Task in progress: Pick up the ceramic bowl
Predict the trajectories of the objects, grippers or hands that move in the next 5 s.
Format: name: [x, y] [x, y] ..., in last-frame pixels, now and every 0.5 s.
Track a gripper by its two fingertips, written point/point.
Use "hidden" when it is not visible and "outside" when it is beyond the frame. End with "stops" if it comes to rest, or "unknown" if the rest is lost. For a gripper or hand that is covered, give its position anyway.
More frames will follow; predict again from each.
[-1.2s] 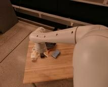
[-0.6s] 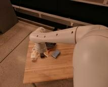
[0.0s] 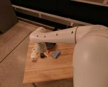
robot's right gripper: [38, 57]/[48, 56] [38, 57]/[48, 56] [38, 55]/[48, 54] [40, 49]/[51, 47] [41, 48]/[51, 47] [42, 44]/[52, 43] [48, 41]/[57, 40] [48, 41]/[57, 41] [49, 41]/[58, 42] [49, 42]/[57, 44] [50, 44]/[57, 45]

